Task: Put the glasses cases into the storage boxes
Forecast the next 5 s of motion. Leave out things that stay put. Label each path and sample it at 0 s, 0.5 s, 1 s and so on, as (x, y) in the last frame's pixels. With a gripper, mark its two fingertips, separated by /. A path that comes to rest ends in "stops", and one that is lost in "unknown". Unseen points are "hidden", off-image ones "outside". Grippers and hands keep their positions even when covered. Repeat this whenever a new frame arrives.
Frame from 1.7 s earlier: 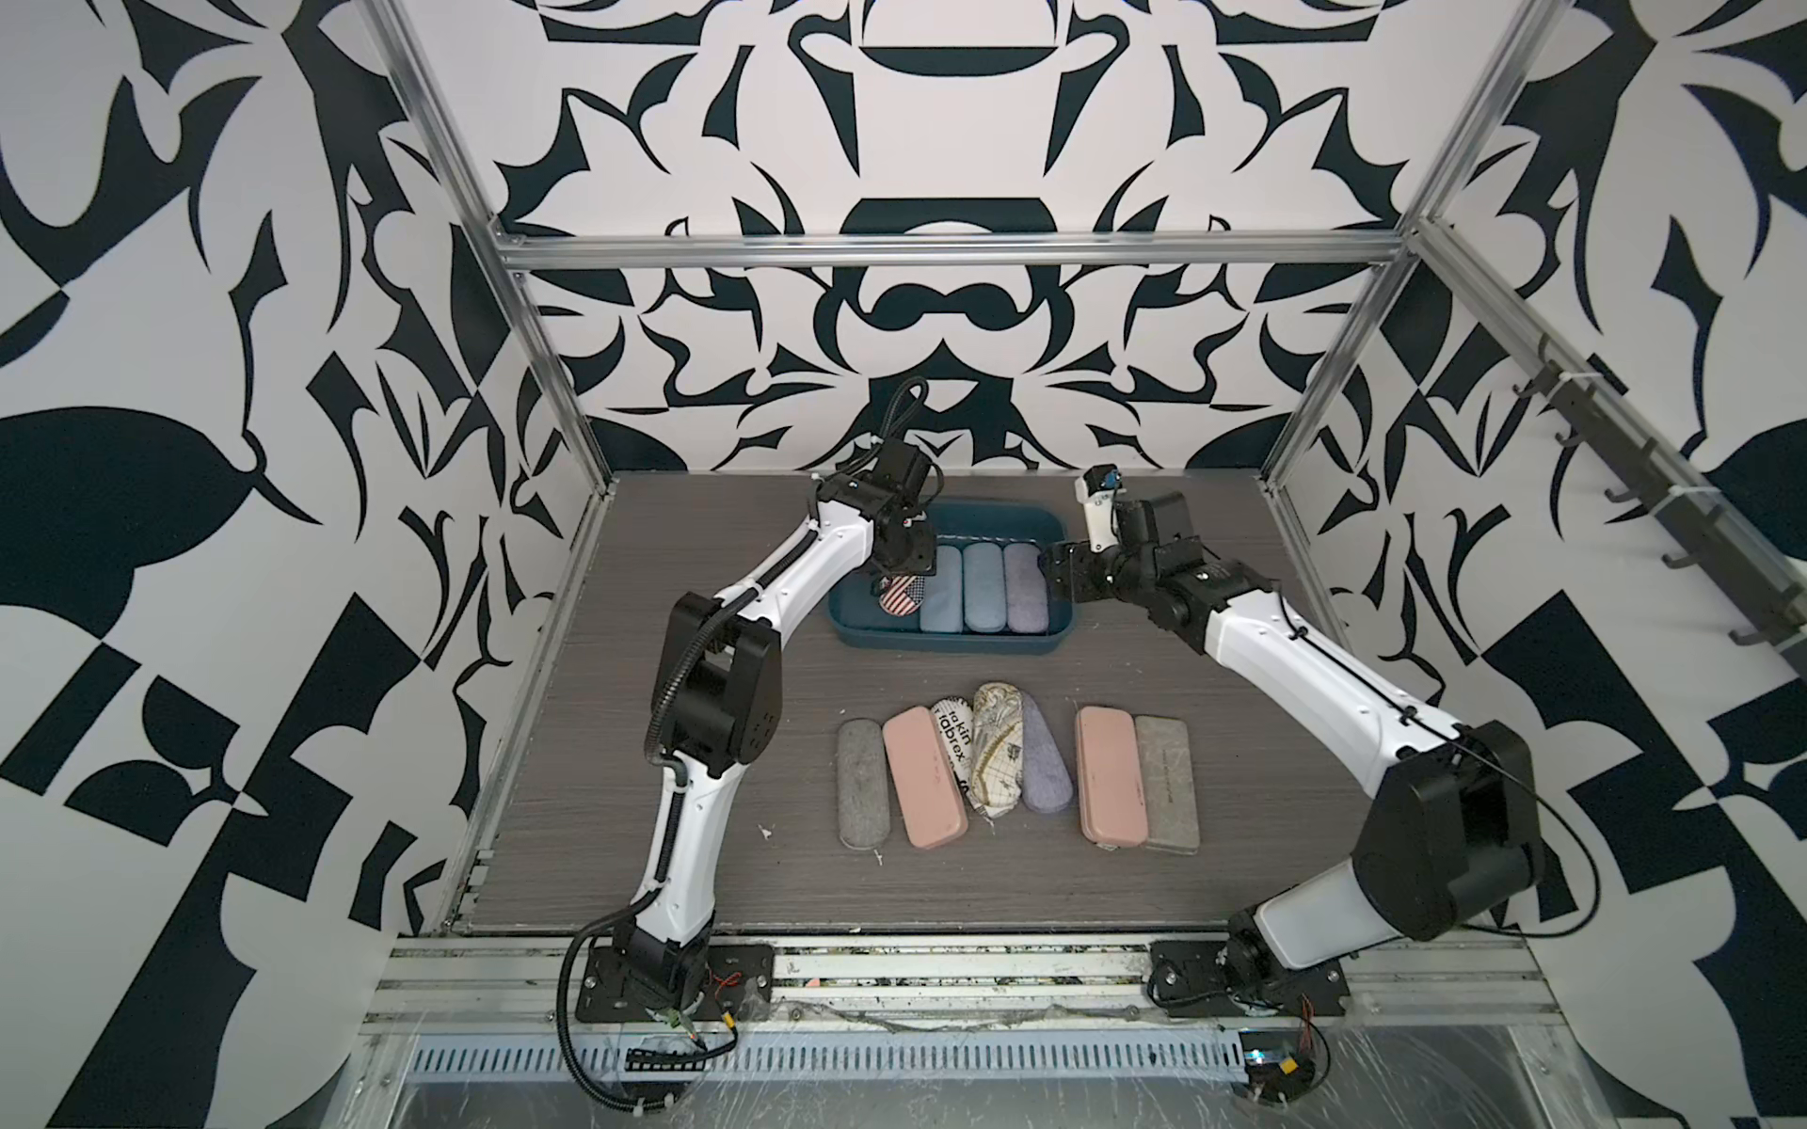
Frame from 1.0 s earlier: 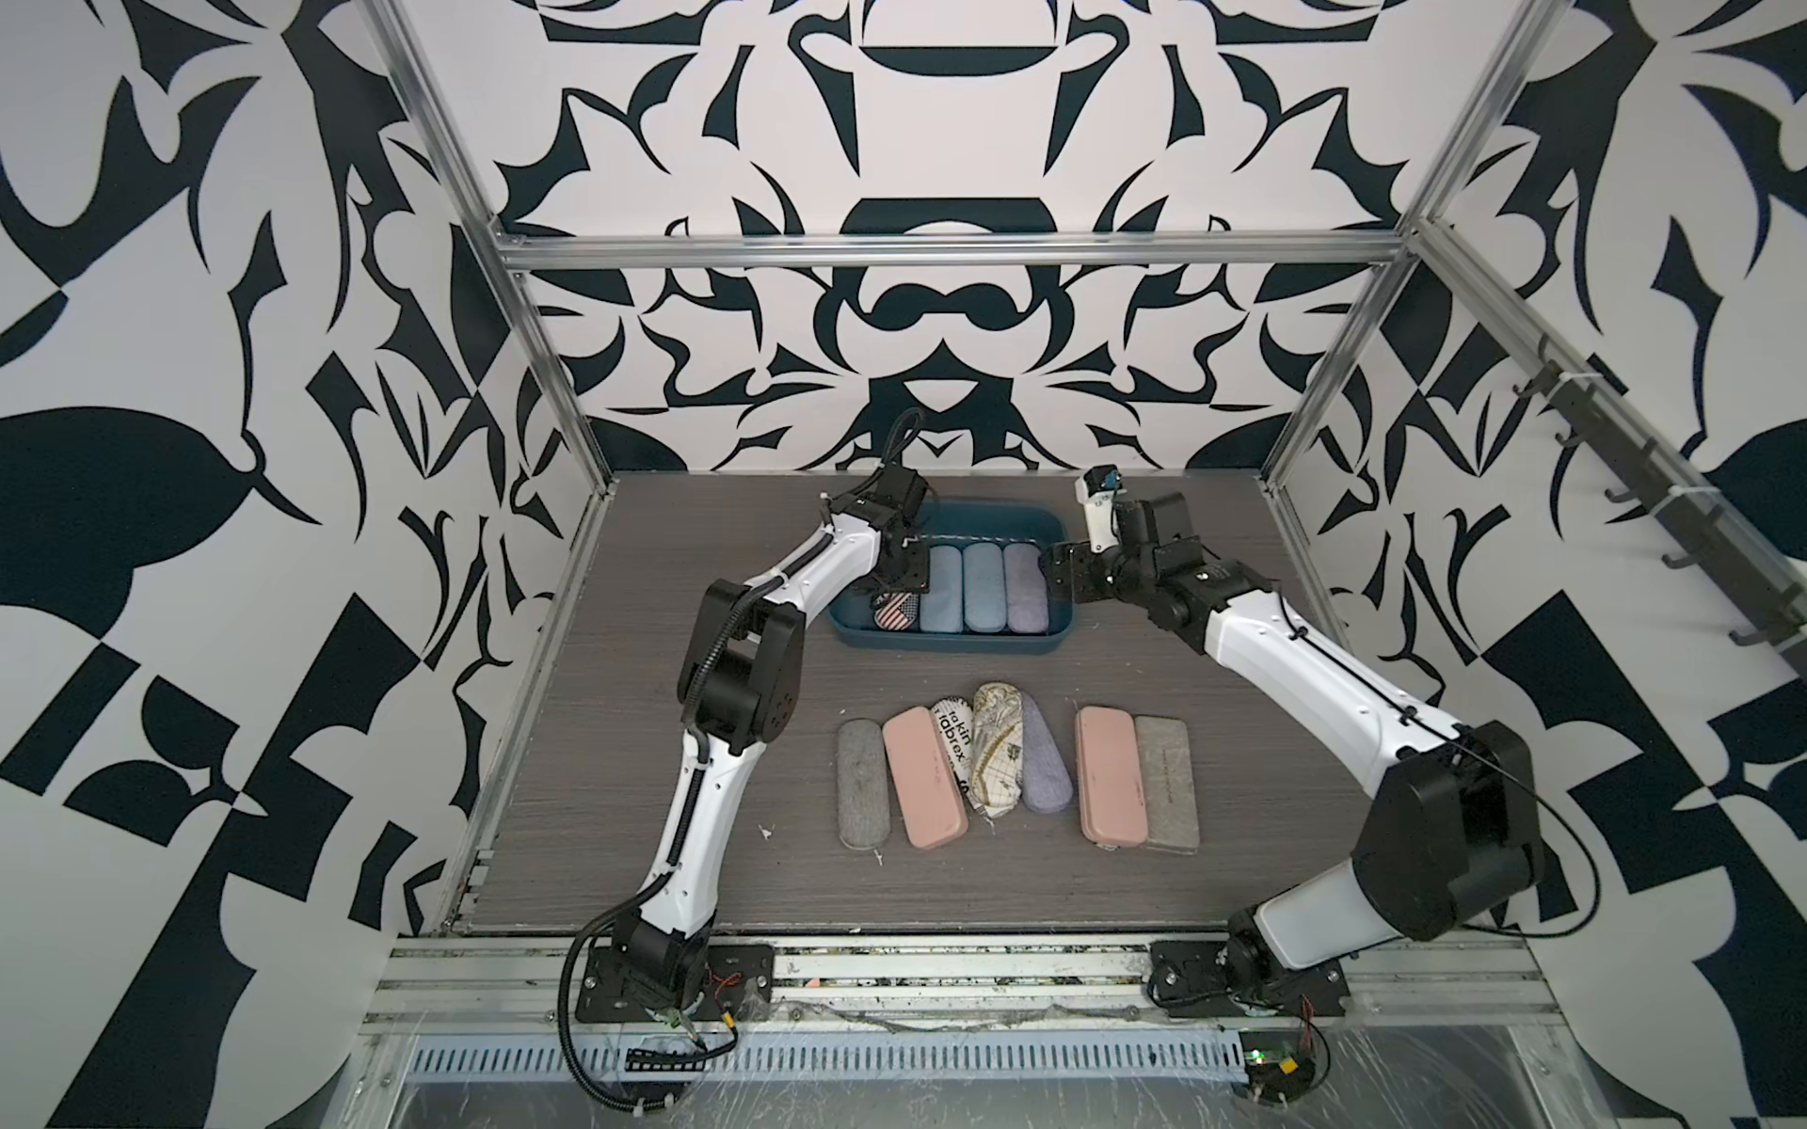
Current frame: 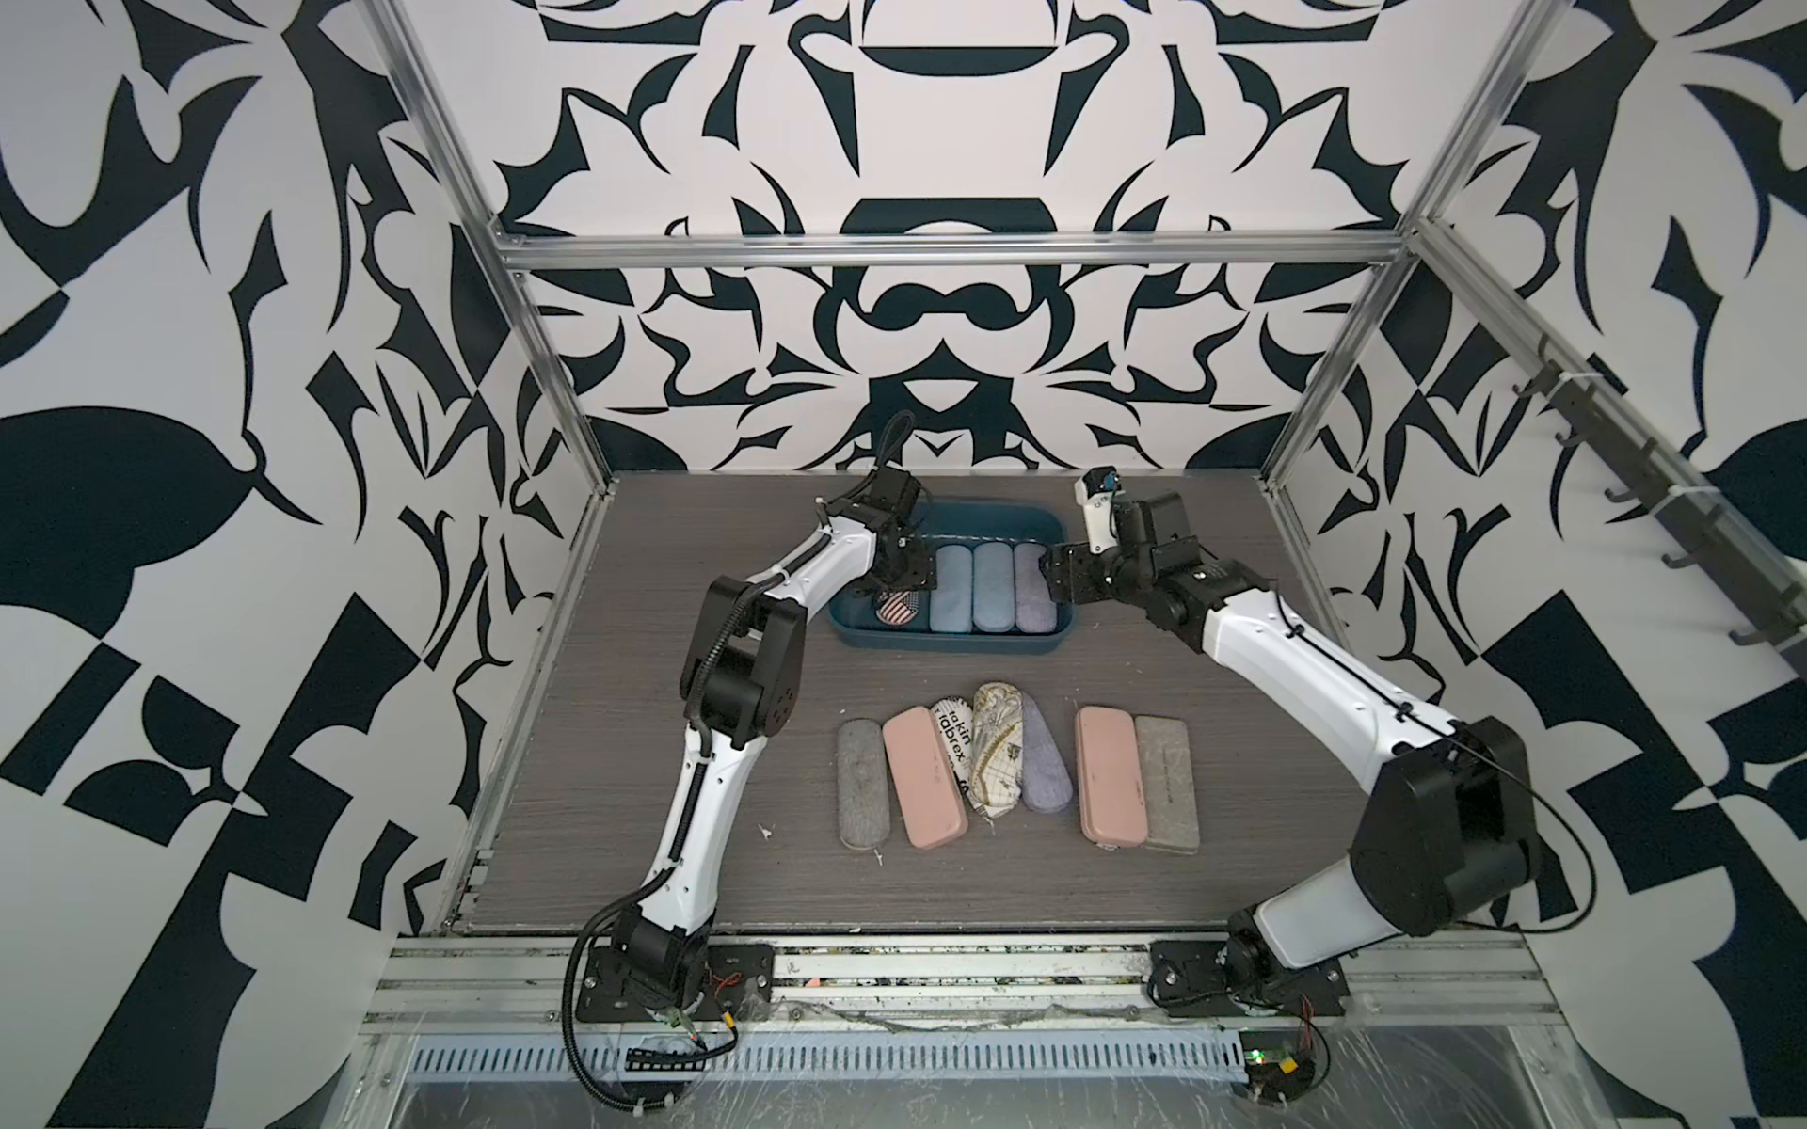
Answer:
left gripper: (872, 587)/(932, 587) (872, 584)/(933, 583) (872, 581)/(934, 579) (873, 579)/(935, 576) (876, 571)/(938, 568) (864, 593)/(927, 590) (834, 699)/(901, 697) (828, 766)/(903, 763) (827, 786)/(901, 781) stops

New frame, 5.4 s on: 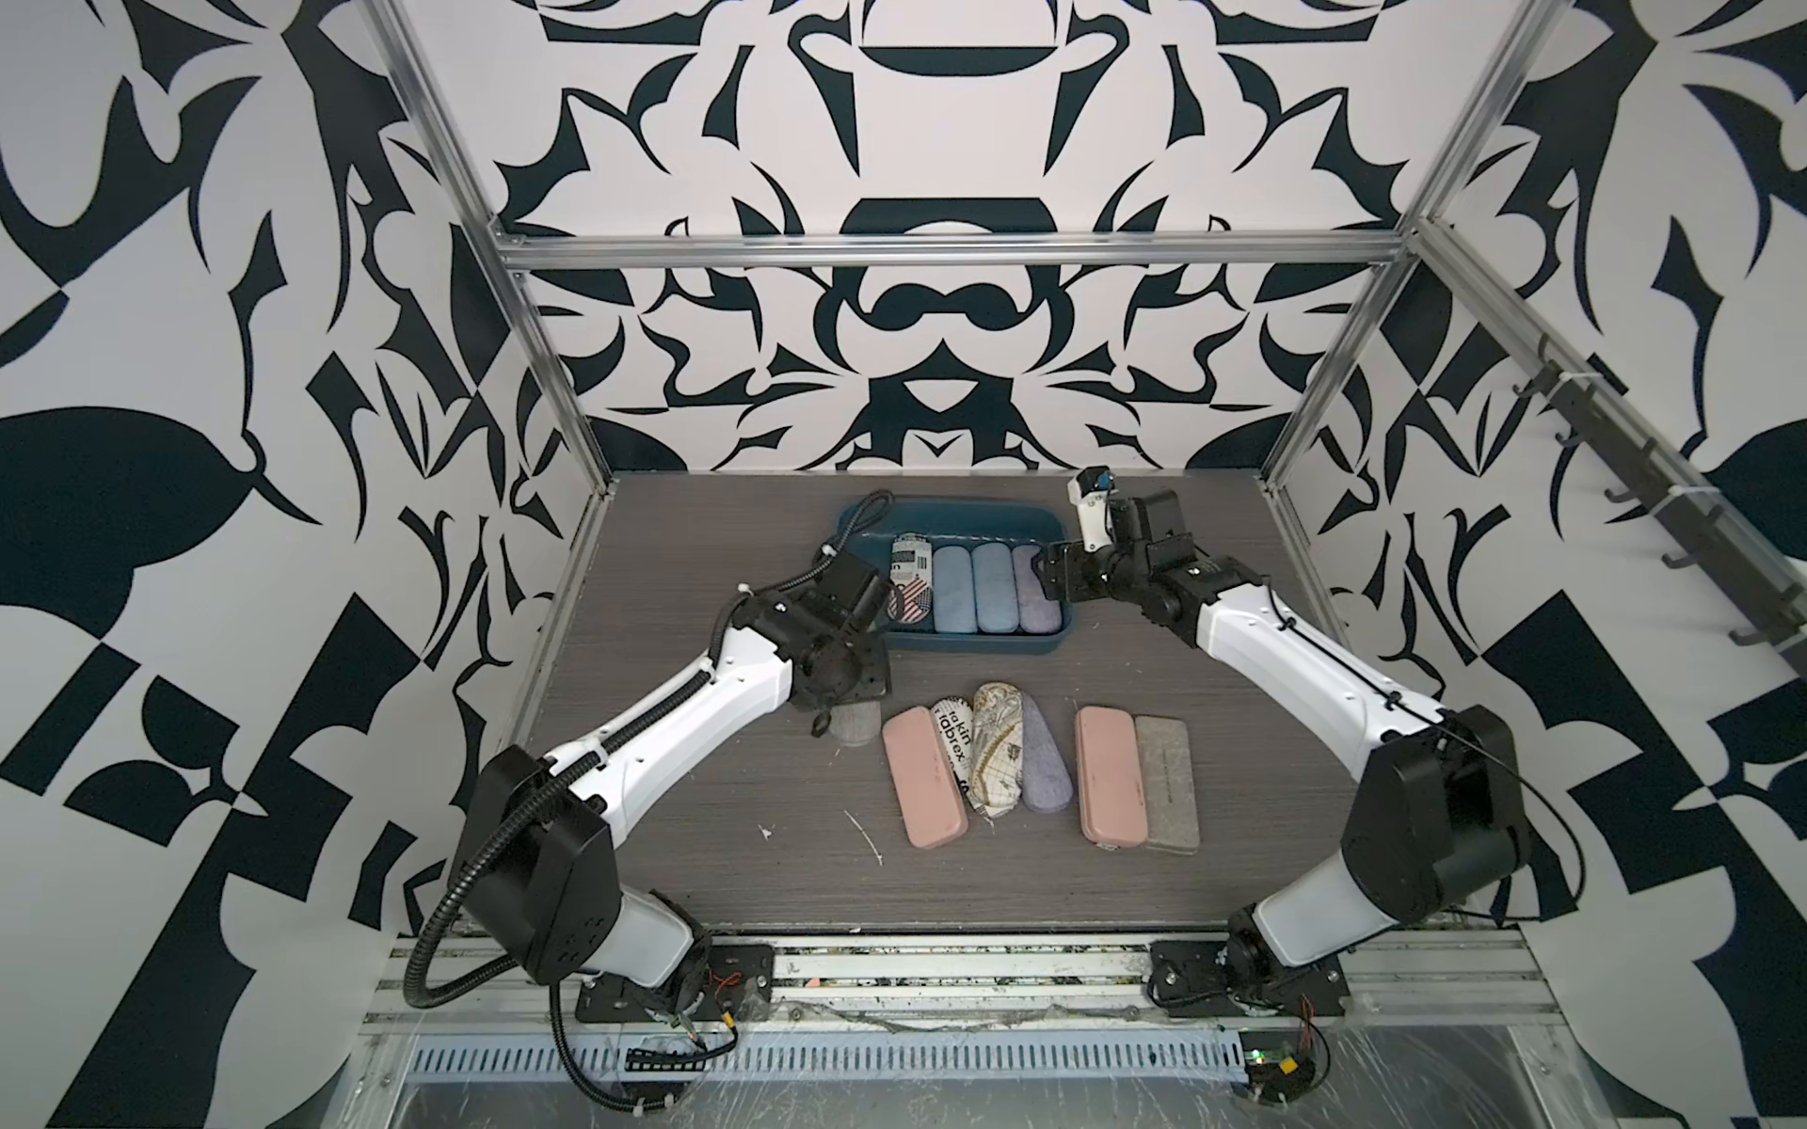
grey oval glasses case: (855, 680) (870, 573) stops
beige map-print glasses case: (997, 748) (997, 748) (997, 748) (997, 748) (997, 748) (997, 748) (997, 748) (997, 748) (1000, 748) (1008, 748) (1011, 697)
left gripper: (824, 692)/(887, 689) (847, 576)/(895, 573) (847, 578)/(895, 575) (847, 582)/(900, 579) (847, 575)/(903, 572) (846, 556)/(903, 553) (849, 557)/(902, 546) (858, 587)/(903, 568) stops
right gripper: (1039, 562)/(1042, 587) (1039, 562)/(1042, 587) (1045, 562)/(1048, 587) (1051, 563)/(1054, 587) (1053, 564)/(1056, 587) (1054, 564)/(1057, 588) (1028, 589)/(1040, 618) (979, 655)/(1014, 682) (970, 707)/(1024, 718) (973, 730)/(1035, 727) (979, 690)/(1041, 683)

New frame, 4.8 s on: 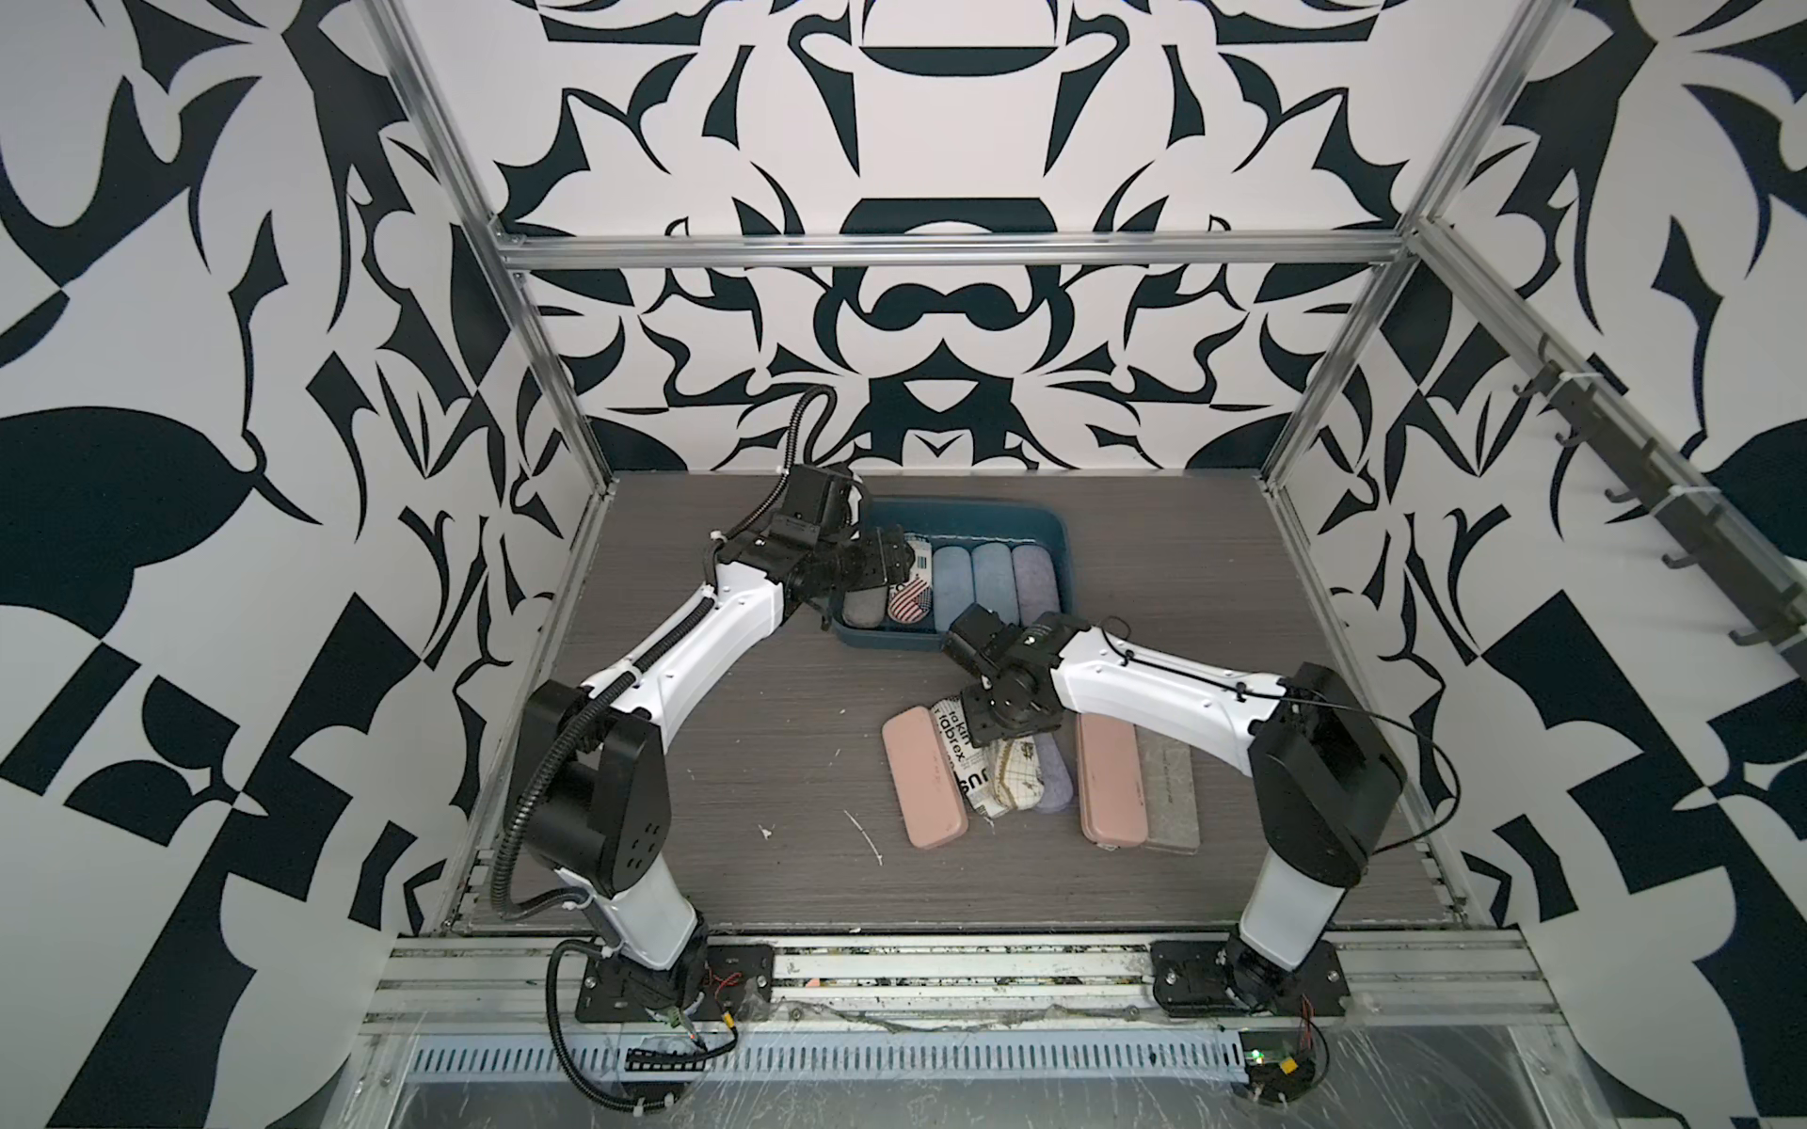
beige map-print glasses case: (1014, 745) (1008, 624) (1033, 584) stops
pink glasses case: (923, 776) (923, 776) (923, 776) (923, 776) (923, 776) (923, 776) (923, 776) (923, 776) (923, 776) (922, 778) (929, 684)
left gripper: (861, 590)/(909, 573) (853, 593)/(898, 576) (847, 596)/(892, 579) (847, 596)/(892, 579) (847, 596)/(892, 579) (845, 597)/(892, 579) (842, 613)/(889, 592) (850, 685)/(900, 661) (875, 766)/(934, 744) (885, 773)/(944, 755) (897, 682)/(955, 668)
right gripper: (980, 737)/(1042, 728) (977, 621)/(1039, 615) (1008, 567)/(1059, 562) (1006, 575)/(1060, 570) (1006, 578)/(1062, 573) (1009, 561)/(1062, 557) (1005, 589)/(1046, 598) (1015, 626)/(1032, 655) (1039, 597)/(1045, 627) (1043, 598)/(1049, 628) (1063, 597)/(1067, 628)

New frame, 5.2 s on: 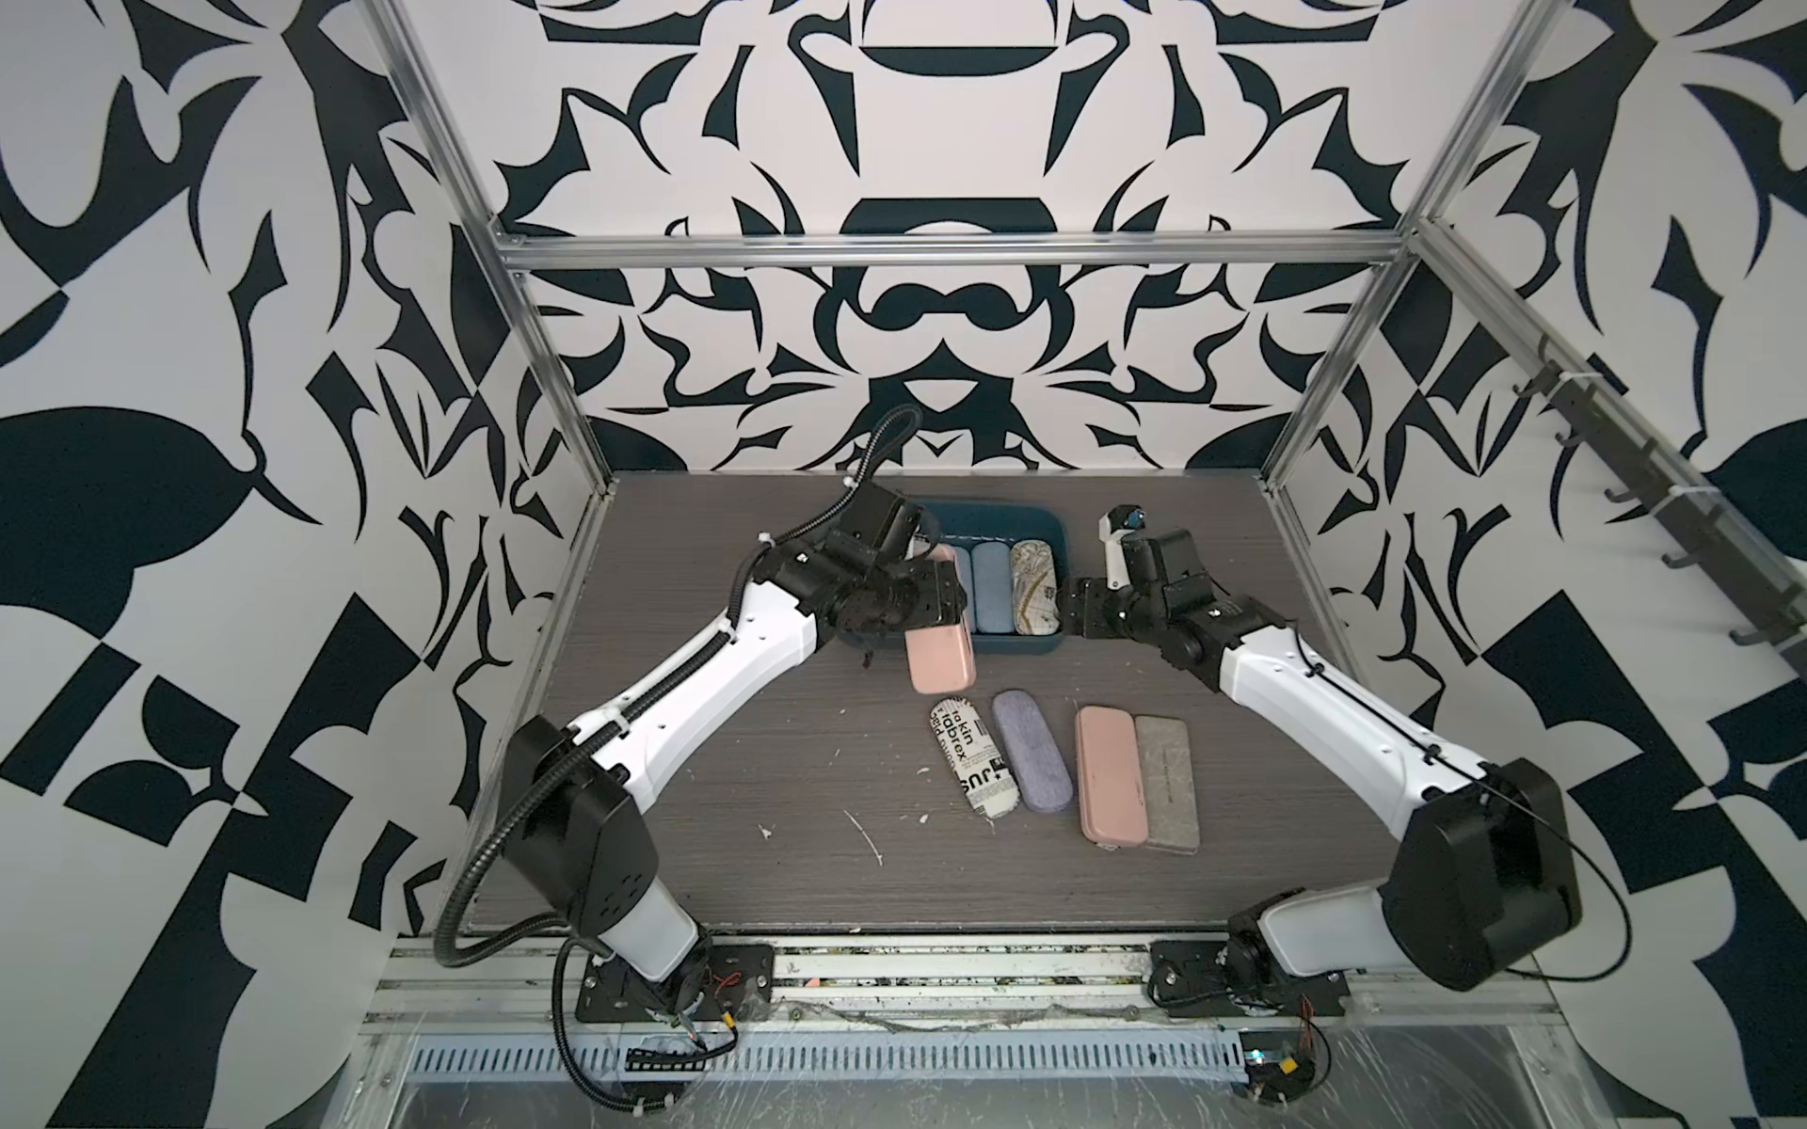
pink glasses case: (935, 621) (951, 581) (966, 580) (978, 579) (984, 583) stops
left gripper: (903, 621)/(963, 610) (924, 571)/(975, 564) (939, 572)/(990, 563) (952, 573)/(1003, 562) (956, 575)/(1007, 564) (959, 576)/(1015, 562) (958, 576)/(1019, 562) (946, 546)/(1003, 532) (920, 629)/(983, 612) (923, 732)/(990, 715) (934, 747)/(1010, 730)

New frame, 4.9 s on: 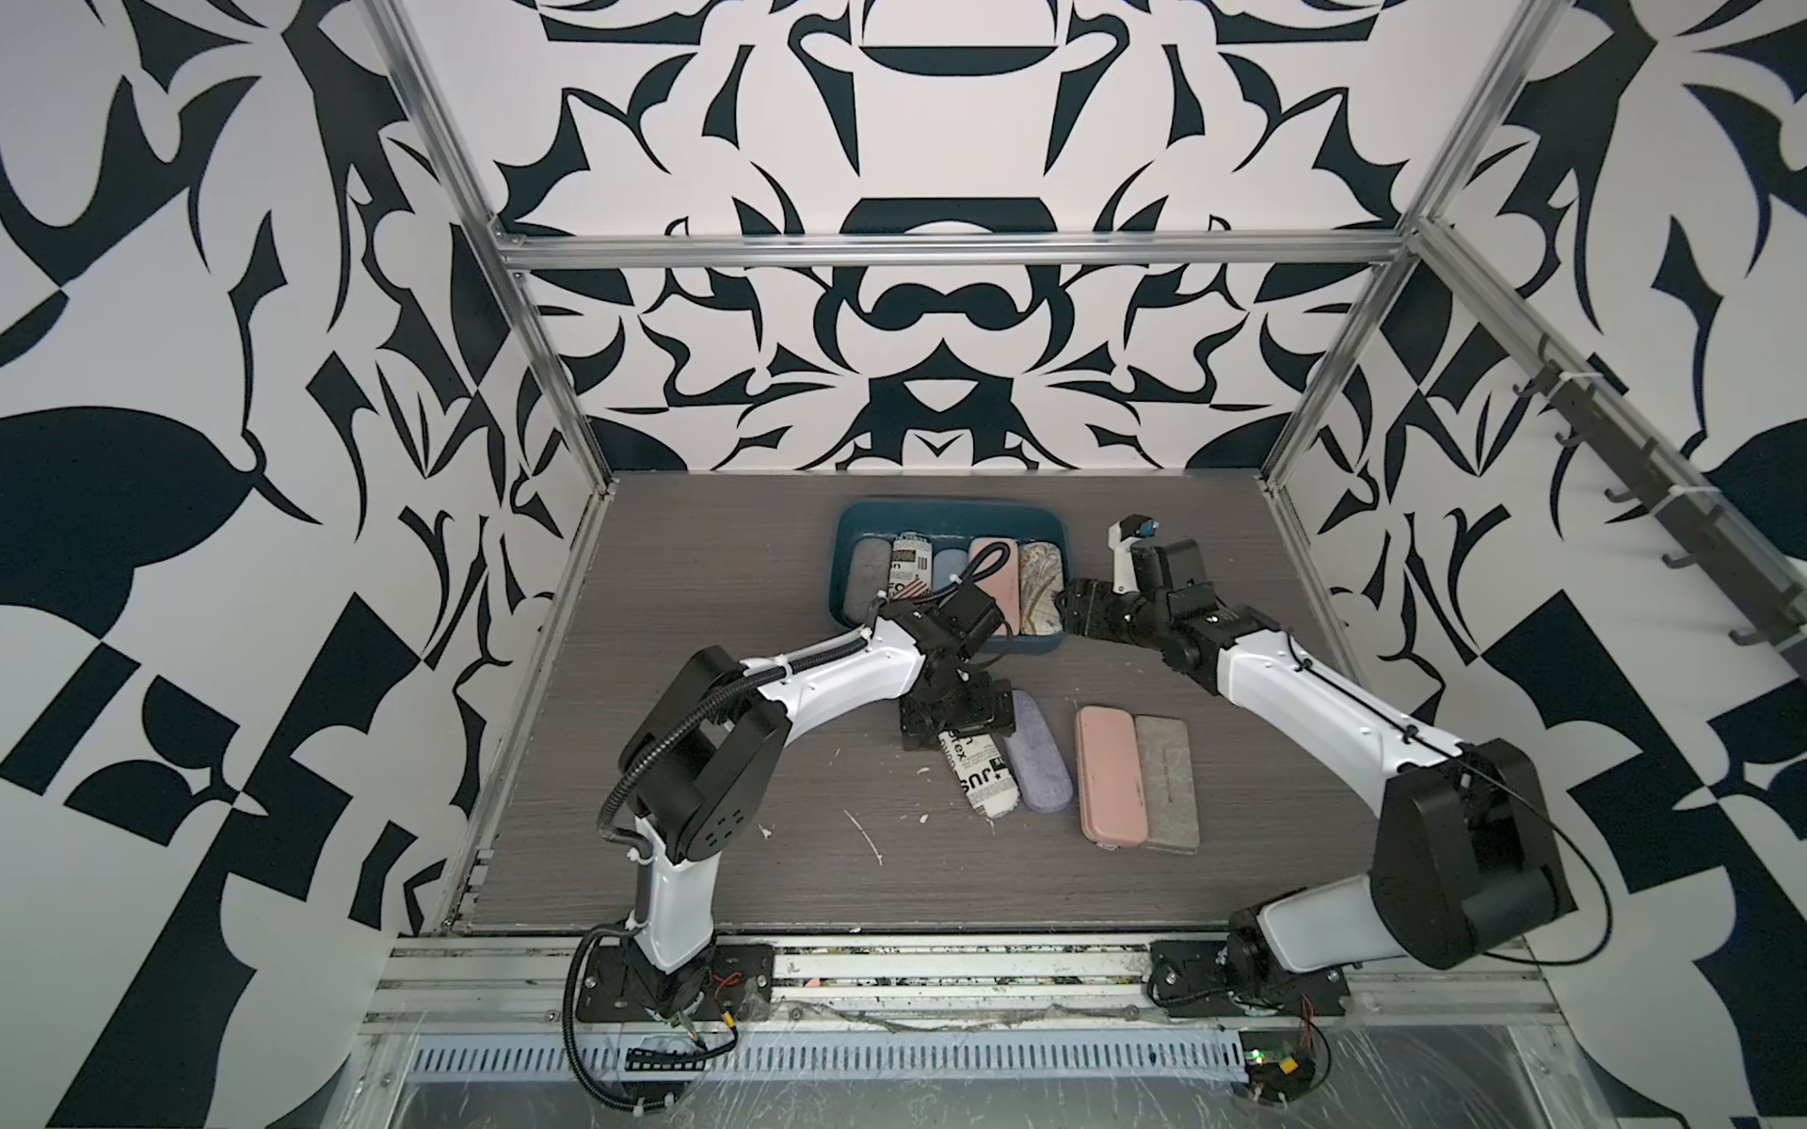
newspaper-print glasses case: (974, 756) (974, 756) (968, 762) (957, 739) (932, 652) (912, 581) (929, 580) (944, 584) stops
left gripper: (935, 745)/(1011, 728) (932, 756)/(1005, 739) (935, 754)/(997, 739) (926, 725)/(991, 717) (904, 641)/(961, 634) (887, 573)/(937, 567) (904, 575)/(954, 567) (917, 585)/(967, 579) (915, 587)/(972, 578) (917, 585)/(962, 577) (921, 590)/(954, 582)

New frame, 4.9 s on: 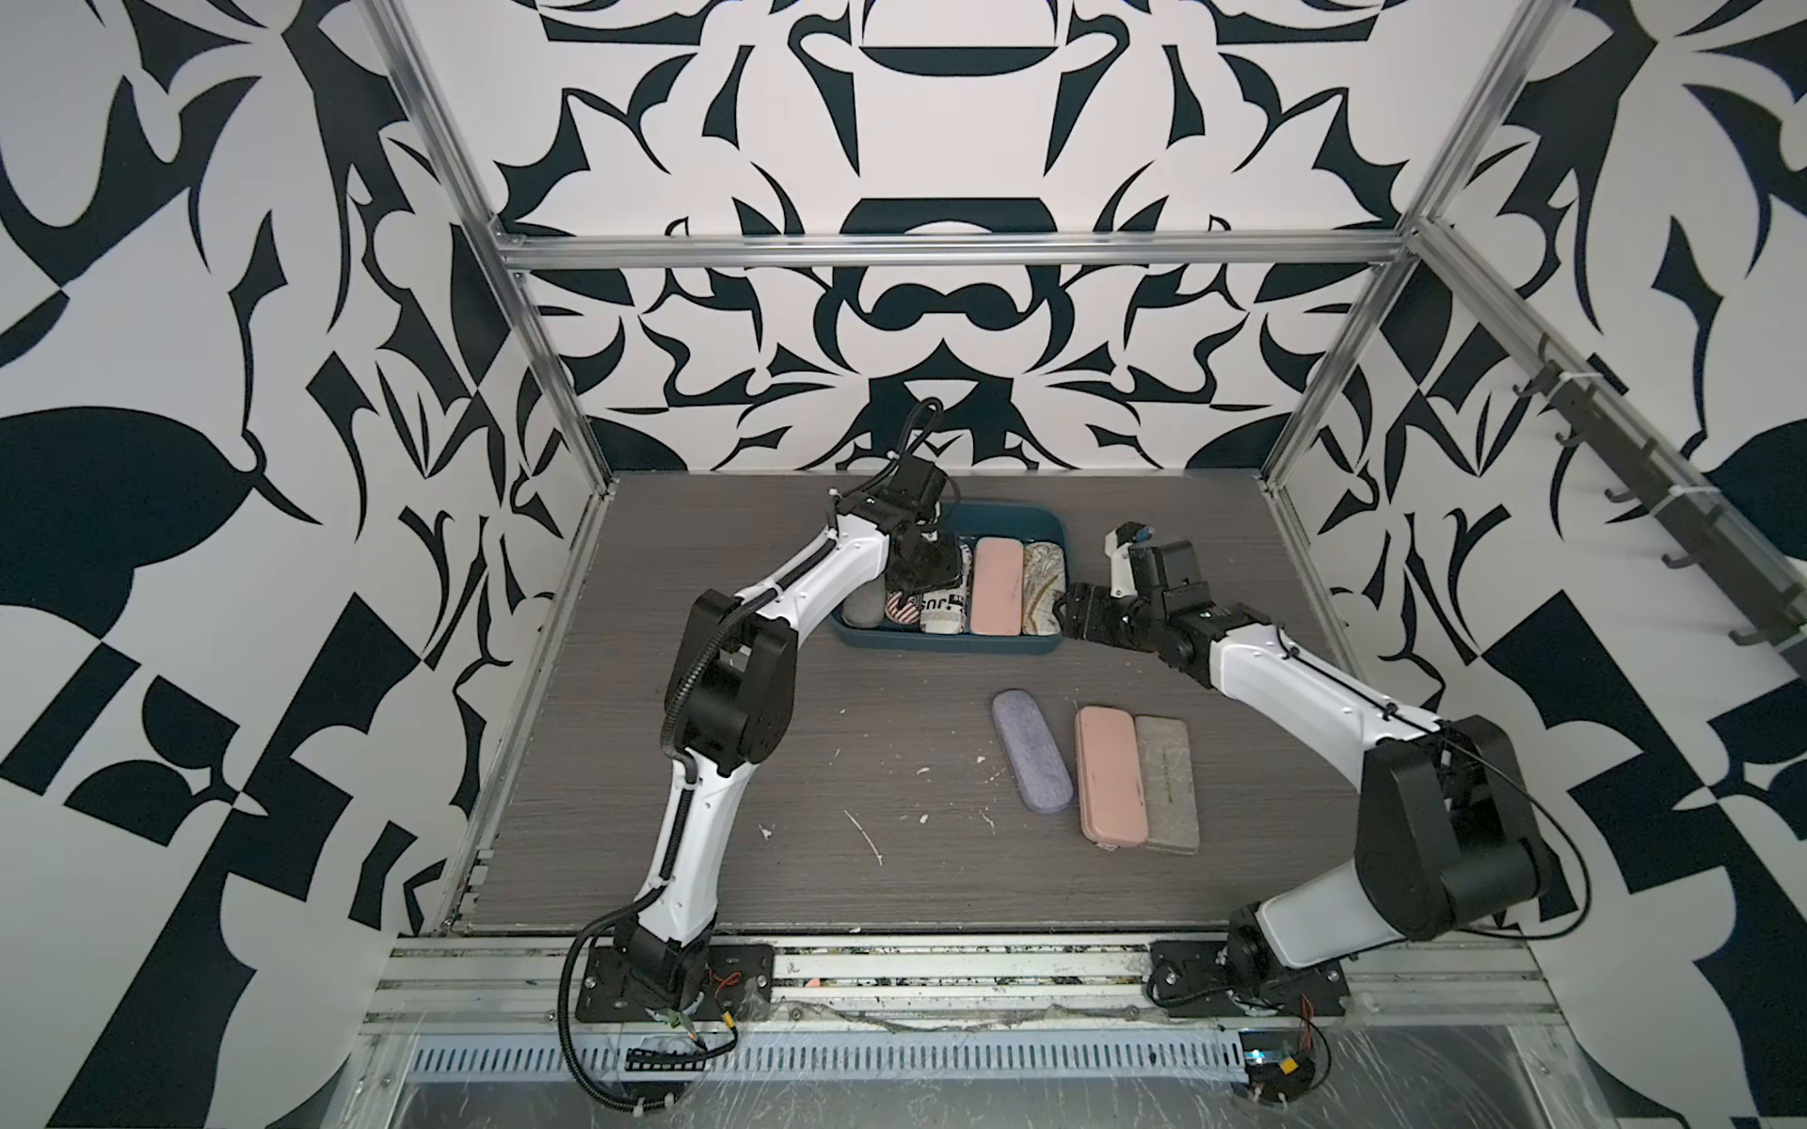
lavender glasses case: (1031, 751) (1031, 751) (1031, 751) (1031, 751) (1031, 751) (1031, 751) (1031, 751) (1031, 751) (1031, 753) (1022, 759) (993, 710)
left gripper: (920, 590)/(954, 581) (923, 590)/(954, 584) (926, 593)/(957, 587) (963, 598)/(1014, 587) (984, 683)/(1051, 670) (997, 731)/(1075, 718) (997, 728)/(1078, 717) (997, 739)/(1077, 731) (999, 741)/(1069, 733) (991, 747)/(1054, 741) (963, 702)/(1026, 698)
right gripper: (1056, 601)/(1059, 629) (1056, 604)/(1059, 629) (1056, 604)/(1059, 629) (1059, 598)/(1062, 627) (1098, 588)/(1095, 620) (1123, 584)/(1117, 618) stops

